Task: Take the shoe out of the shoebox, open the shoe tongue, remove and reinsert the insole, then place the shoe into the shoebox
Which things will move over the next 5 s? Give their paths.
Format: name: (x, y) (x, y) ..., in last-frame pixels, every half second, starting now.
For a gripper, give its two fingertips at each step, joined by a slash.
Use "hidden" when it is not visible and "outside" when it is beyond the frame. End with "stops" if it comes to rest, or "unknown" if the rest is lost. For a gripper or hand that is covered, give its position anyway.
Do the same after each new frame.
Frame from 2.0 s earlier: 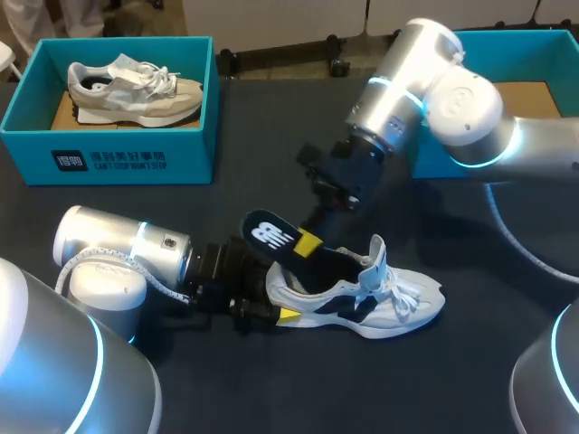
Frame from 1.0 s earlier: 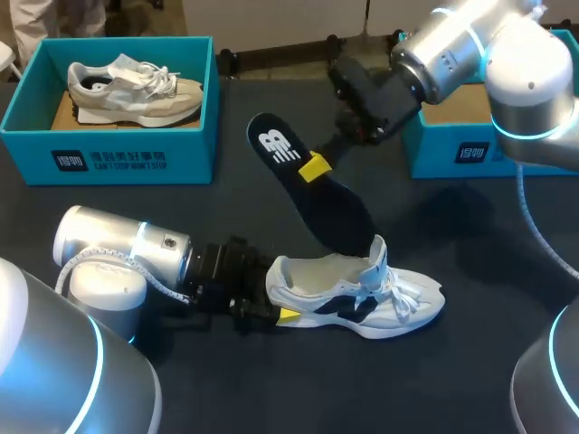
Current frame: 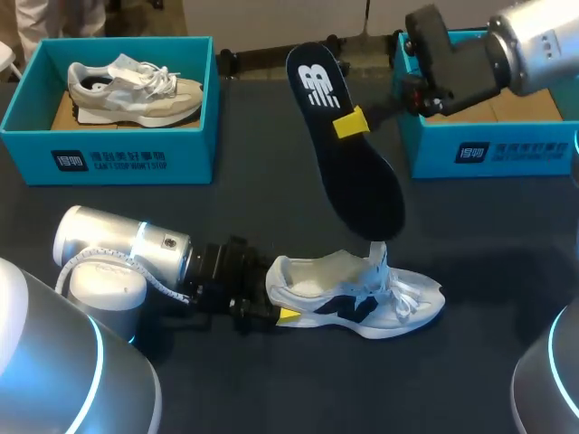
black and blue insole: (347, 146) (359, 120) (378, 117) (406, 112) (429, 122) (435, 127) stops
robot's left gripper: (302, 278)/(299, 314) (302, 278)/(299, 314) (302, 278)/(299, 314) (302, 278)/(299, 314) (302, 278)/(299, 314) (302, 278)/(299, 314) (299, 278)/(295, 317) (289, 282)/(285, 321) (270, 284)/(264, 322) (264, 281)/(257, 322) (267, 273)/(264, 316)
robot's right gripper: (336, 131)/(336, 131) (352, 102)/(352, 102) (373, 105)/(373, 105) (404, 98)/(404, 97) (429, 106)/(428, 106) (433, 111)/(433, 111) stops

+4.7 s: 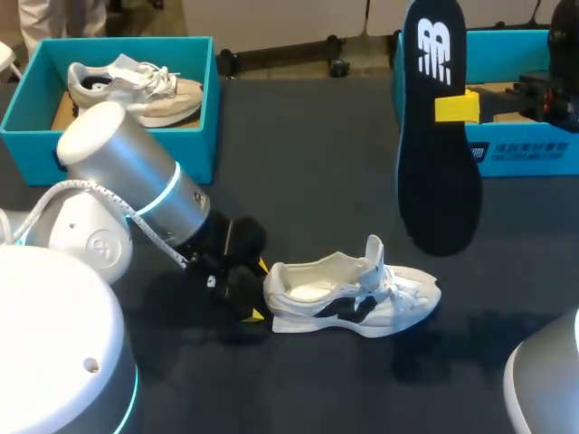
white sneaker with black logo: (351, 297) (351, 297) (351, 297) (351, 297) (351, 297) (351, 296) (352, 295) (352, 295) (349, 284) (328, 281) (311, 291)
robot's left gripper: (263, 277)/(259, 317) (266, 276)/(266, 320) (268, 276)/(267, 319) (283, 253)/(282, 299) (300, 230)/(300, 274) (326, 234)/(327, 273) (335, 254)/(336, 274) (338, 266)/(338, 268) (338, 258)/(337, 260) (325, 250)/(323, 252) (313, 250)/(310, 251)

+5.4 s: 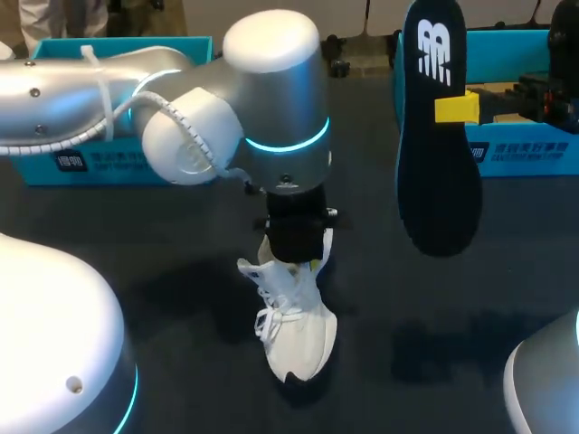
white sneaker with black logo: (298, 298) (309, 302) (313, 305) stops
black and blue insole: (438, 130) (438, 130) (438, 130) (438, 130) (438, 130) (438, 130) (438, 130) (438, 130) (439, 116) (418, 105) (410, 107)
robot's left gripper: (311, 265)/(308, 265) (319, 273)/(316, 273) (325, 280)/(322, 280) (339, 282)/(330, 281) (381, 254)/(335, 261) (380, 196)/(332, 219) (353, 143)/(316, 181) (323, 109)/(309, 156) (303, 89)/(313, 138) (298, 88)/(313, 136) (294, 100)/(302, 145)
robot's right gripper: (435, 113)/(435, 112) (435, 113)/(435, 112) (435, 113)/(435, 112) (435, 113)/(435, 112) (435, 113)/(435, 112) (435, 113)/(435, 112) (435, 113)/(435, 112) (435, 113)/(435, 112) (434, 93)/(433, 93) (408, 77)/(407, 78) (403, 81)/(403, 82)

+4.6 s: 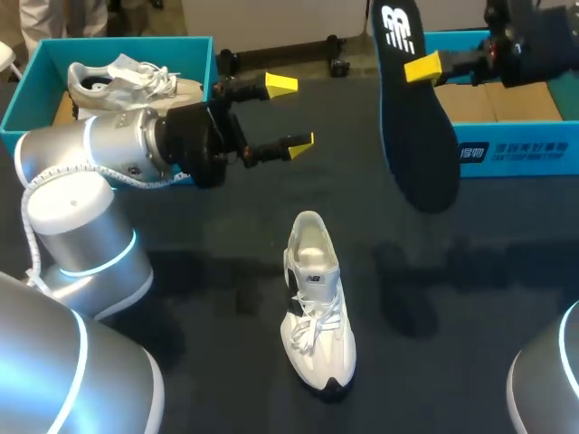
black and blue insole: (414, 103) (409, 108) (403, 112) (390, 113) (372, 112) (358, 112) (350, 115) (344, 117) (342, 119) (341, 122) (321, 134)
robot's left gripper: (298, 88)/(312, 136) (291, 99)/(298, 144) (293, 95)/(299, 142) (308, 100)/(313, 145) (326, 94)/(327, 138) (333, 95)/(333, 139) (336, 103)/(336, 130) (338, 109)/(337, 129) (339, 120)/(339, 123) (338, 122)/(338, 125) (316, 128)/(316, 131)
robot's right gripper: (406, 76)/(405, 77) (401, 81)/(401, 82) (394, 82)/(394, 83) (366, 83)/(366, 84) (358, 77)/(358, 78) (347, 82)/(348, 83) (339, 88)/(339, 89) (333, 89)/(333, 90) (332, 91)/(332, 92) (333, 87)/(334, 97) (352, 87)/(353, 126)

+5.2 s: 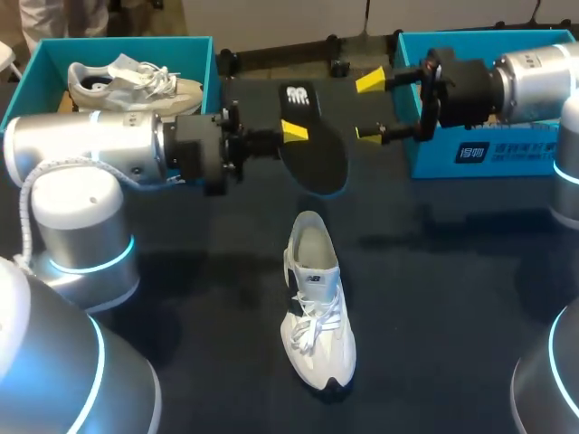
black and blue insole: (310, 140) (285, 128) (282, 117) (271, 93) (269, 87) (278, 98) (289, 115) (296, 128) (304, 132) (310, 131) (310, 132)
robot's left gripper: (306, 137)/(306, 140) (282, 123)/(282, 127) (279, 115)/(279, 119) (264, 88)/(264, 91) (264, 85)/(263, 86) (275, 92)/(274, 91) (287, 96)/(287, 94) (296, 108)/(296, 105) (302, 111)/(302, 108) (308, 109)/(308, 106) (308, 109)/(308, 106)
robot's right gripper: (357, 90)/(357, 131) (358, 91)/(357, 132) (358, 91)/(358, 132) (358, 91)/(358, 131) (358, 91)/(358, 131) (358, 91)/(358, 131) (358, 91)/(358, 131) (358, 91)/(358, 131) (359, 94)/(364, 134) (353, 62)/(373, 104) (330, 36)/(371, 75)

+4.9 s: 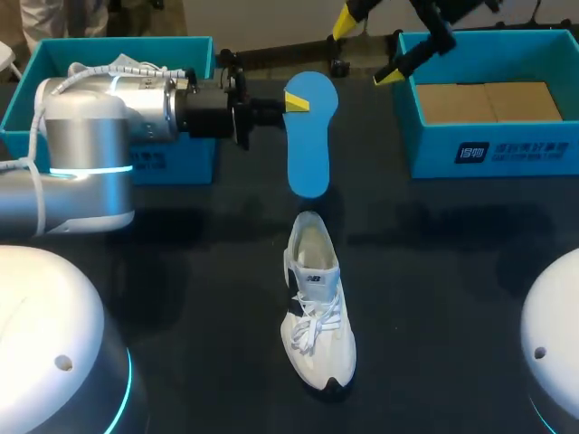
black and blue insole: (310, 132) (310, 132) (310, 132) (310, 132) (310, 132) (310, 132) (310, 132) (310, 132) (310, 131) (306, 125) (298, 116)
robot's left gripper: (308, 109)/(308, 106) (308, 109)/(308, 106) (308, 109)/(309, 106) (309, 109)/(309, 106) (308, 109)/(308, 106) (308, 109)/(308, 106) (308, 109)/(308, 106) (308, 109)/(308, 106) (309, 109)/(309, 106) (308, 108)/(308, 105) (293, 99)/(293, 97)
robot's right gripper: (335, 40)/(372, 79) (315, 37)/(370, 66) (301, 48)/(362, 61) (277, 59)/(341, 63) (260, 58)/(324, 60) (280, 49)/(341, 63) (331, 62)/(380, 87) (353, 76)/(385, 112) (360, 82)/(374, 126) (363, 83)/(373, 128) (364, 85)/(373, 129)

